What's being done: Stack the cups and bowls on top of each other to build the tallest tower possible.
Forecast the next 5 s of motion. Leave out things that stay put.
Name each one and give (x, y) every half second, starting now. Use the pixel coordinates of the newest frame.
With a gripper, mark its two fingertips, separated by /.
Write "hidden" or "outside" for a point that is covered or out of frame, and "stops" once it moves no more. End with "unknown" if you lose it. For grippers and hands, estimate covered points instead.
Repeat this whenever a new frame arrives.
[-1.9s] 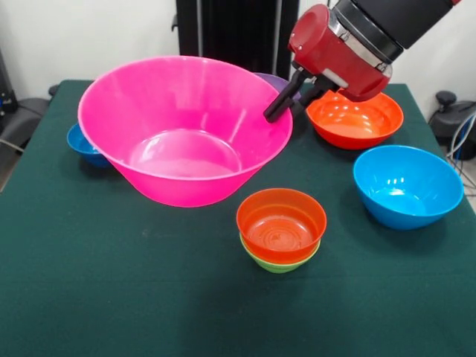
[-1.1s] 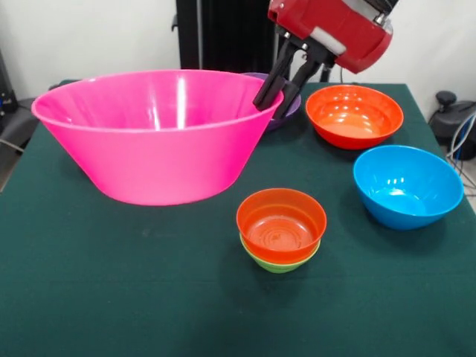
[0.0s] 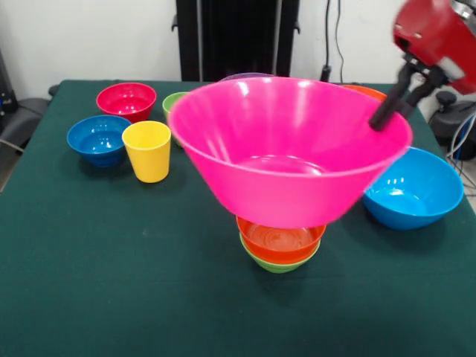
large pink bowl: (289, 150) (352, 187) (356, 214) (326, 217) (324, 208) (347, 201) (354, 191) (343, 189) (330, 195) (306, 191) (294, 179)
gripper: (392, 133)/(392, 133) (436, 165)/(436, 165) (441, 197)/(441, 197) (412, 201)/(412, 201) (415, 191)/(415, 191) (436, 180)/(436, 180) (437, 171)/(437, 171) (424, 168)/(424, 168) (412, 175)/(412, 175) (388, 174)/(388, 174) (375, 163)/(375, 163)

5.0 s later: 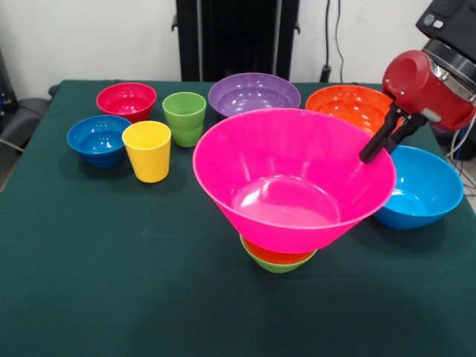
large pink bowl: (294, 179) (298, 168) (310, 174) (318, 183) (316, 184) (313, 182) (307, 177) (295, 171) (271, 165) (266, 170) (272, 175)
gripper: (375, 164)/(375, 164) (376, 153)/(376, 153) (386, 154)/(386, 154) (392, 162)/(392, 162) (387, 163)/(387, 163) (387, 162)/(387, 162) (385, 161)/(385, 161) (374, 152)/(374, 152) (353, 149)/(353, 149) (345, 154)/(345, 154) (351, 157)/(351, 157)

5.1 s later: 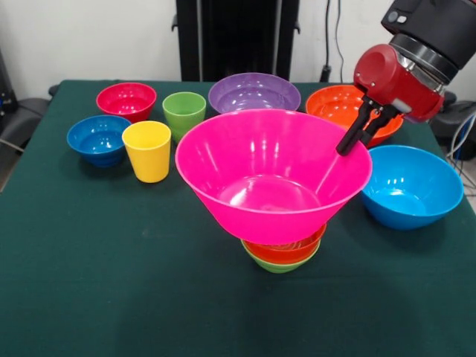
large pink bowl: (273, 176) (281, 174) (285, 175) (282, 182) (278, 188) (279, 189) (292, 188) (298, 188) stops
gripper: (352, 157)/(352, 157) (360, 156)/(360, 156) (363, 157)/(363, 157) (355, 166)/(355, 166) (347, 173)/(347, 173) (349, 173)/(349, 173) (359, 171)/(359, 171) (366, 170)/(366, 170) stops

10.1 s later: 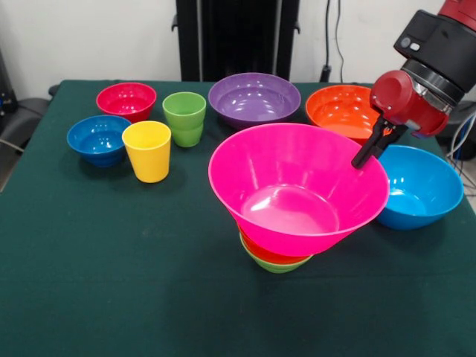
large pink bowl: (297, 188) (296, 188) (300, 190) (304, 192) (306, 192) (305, 192) (304, 191) (301, 190) (293, 187) (281, 183) (278, 181)
gripper: (365, 170)/(365, 170) (364, 170)/(364, 170) (371, 173)/(371, 173) (374, 173)/(374, 173) (375, 172)/(375, 172) (375, 172)/(375, 172) (375, 172)/(375, 172) (372, 171)/(372, 171) (365, 170)/(365, 170) (352, 167)/(352, 167) (346, 165)/(346, 165)

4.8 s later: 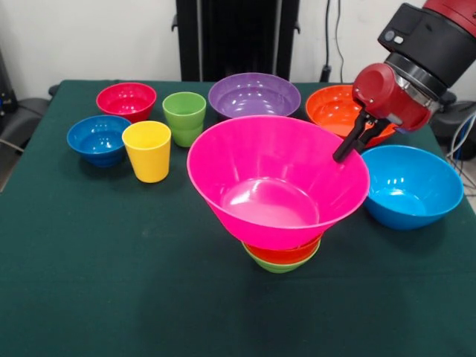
large pink bowl: (277, 181) (279, 181) (281, 181) (286, 181) (289, 181) (289, 181) (289, 181) (283, 203) (283, 217) (283, 229) (276, 327)
small orange bowl: (281, 225) (281, 225) (281, 225) (281, 225) (281, 225) (281, 225) (281, 225) hidden hidden hidden (271, 271)
small green bowl: (280, 241) (280, 241) (280, 241) (280, 241) (280, 241) (280, 241) (280, 241) hidden hidden hidden (270, 268)
gripper: (346, 165)/(346, 165) (345, 164)/(345, 164) (348, 164)/(348, 164) (352, 163)/(352, 163) (355, 163)/(355, 163) (355, 163)/(355, 163) (355, 163)/(355, 163) (362, 166)/(347, 159) stops

